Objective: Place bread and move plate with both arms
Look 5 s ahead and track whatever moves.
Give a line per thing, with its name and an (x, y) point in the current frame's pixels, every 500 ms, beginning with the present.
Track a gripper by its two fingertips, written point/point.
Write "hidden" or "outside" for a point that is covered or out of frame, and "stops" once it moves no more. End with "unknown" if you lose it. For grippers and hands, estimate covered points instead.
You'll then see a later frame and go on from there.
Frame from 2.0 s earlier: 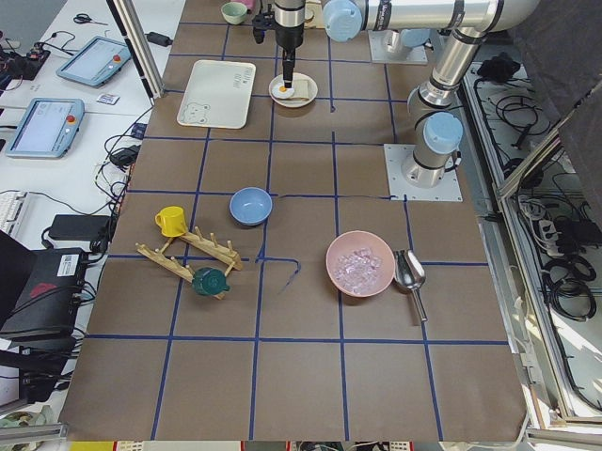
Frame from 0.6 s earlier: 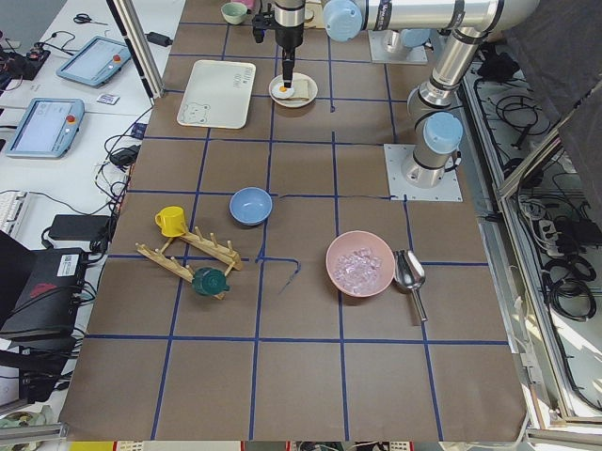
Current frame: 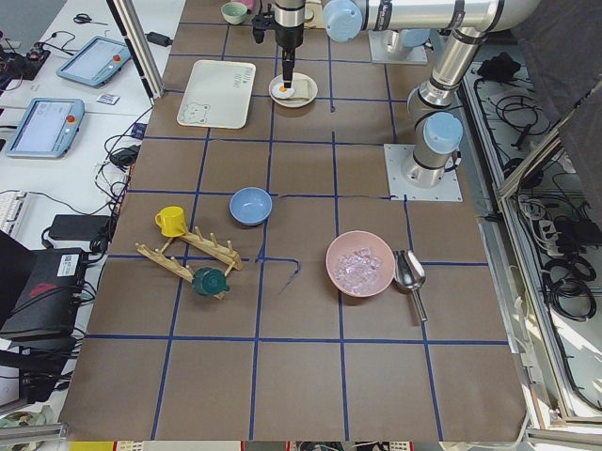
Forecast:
robot's right gripper: outside outside outside outside outside (295, 5)/outside (293, 15)/(298, 0) (293, 18)/(297, 3) (293, 19)/(297, 5) stops

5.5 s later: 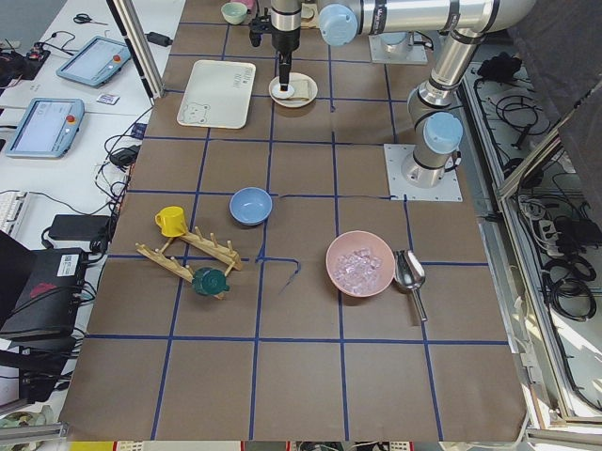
brown-crusted bread slice: (302, 14) (302, 14) (302, 14) hidden hidden hidden hidden hidden hidden (284, 62) (286, 65)
robot's right gripper: (291, 18)/(294, 7) (293, 19)/(295, 12) (294, 16)/(295, 15) (296, 14)/(296, 13) (292, 6)/(292, 5) outside outside (284, 19)/(285, 18) (282, 49)/(282, 48) (281, 59)/(281, 57) (282, 61)/(282, 60)

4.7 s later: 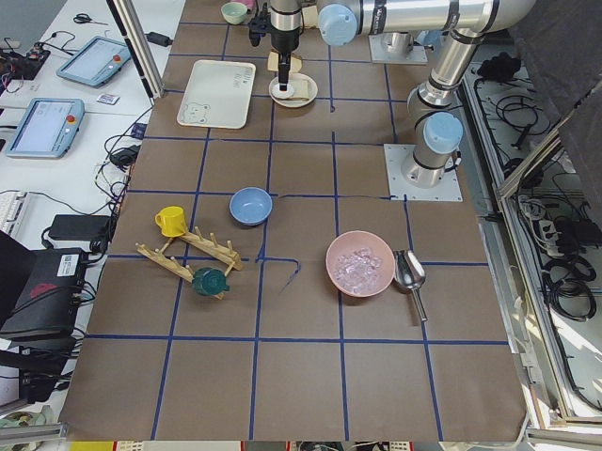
brown-crusted bread slice: (284, 62) (287, 67) (290, 71) (293, 76) (292, 83) stops
robot's left gripper: (283, 92)/(284, 72) (283, 92)/(284, 72) (283, 91)/(284, 72) (283, 91)/(284, 72) (283, 92)/(284, 72) (282, 92)/(283, 72) (276, 94)/(277, 74) (273, 99)/(275, 79) (279, 106)/(281, 85) (285, 107)/(286, 87) (290, 113)/(289, 95)
robot's right gripper: (281, 58)/(281, 57) (283, 64)/(283, 63) (286, 69)/(286, 68) (289, 74)/(289, 72) (286, 82)/(288, 67) (280, 65)/(281, 48) (283, 27)/(283, 12) outside outside outside outside

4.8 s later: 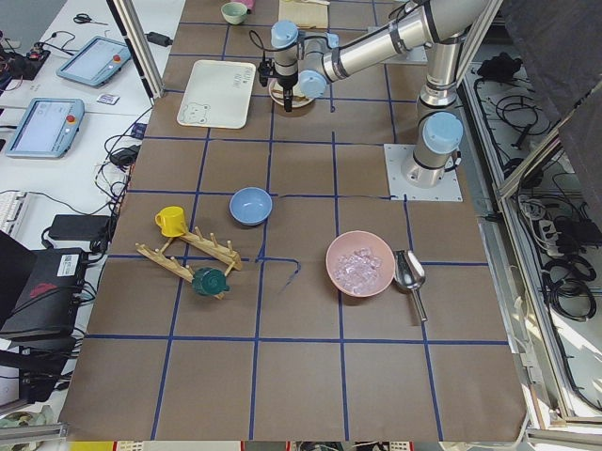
round cream plate: (293, 90) (293, 90) (293, 90) (292, 90) (285, 87) (277, 84) (261, 80) (247, 82) (233, 85) (222, 87) (222, 87)
brown-crusted bread slice: (291, 87) (291, 87) (291, 87) (290, 87) (282, 84) (274, 81) (258, 77) (244, 79) (230, 82) (219, 84) (219, 84)
robot's left gripper: (289, 112)/(289, 93) (291, 114)/(289, 99) (292, 114)/(290, 101) (292, 114)/(291, 105) (290, 108)/(290, 107) (281, 100)/(280, 99) (263, 96)/(263, 95) (240, 94)/(240, 93) (224, 99)/(224, 98) (220, 105)/(220, 104) (217, 108)/(218, 97)

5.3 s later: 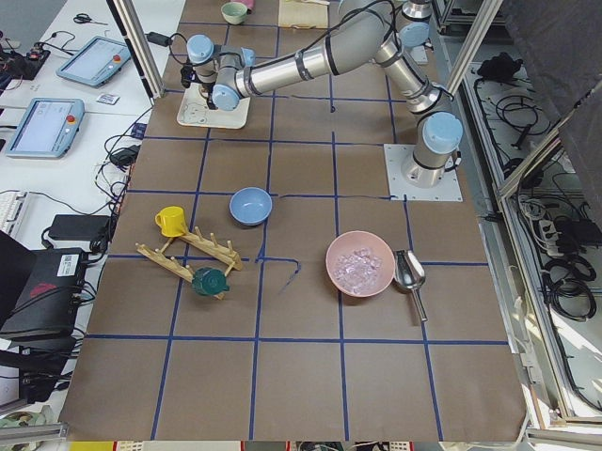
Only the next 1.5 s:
robot's left gripper: (215, 109)/(217, 91) (223, 107)/(225, 87) (248, 97)/(250, 79) (273, 91)/(274, 73)

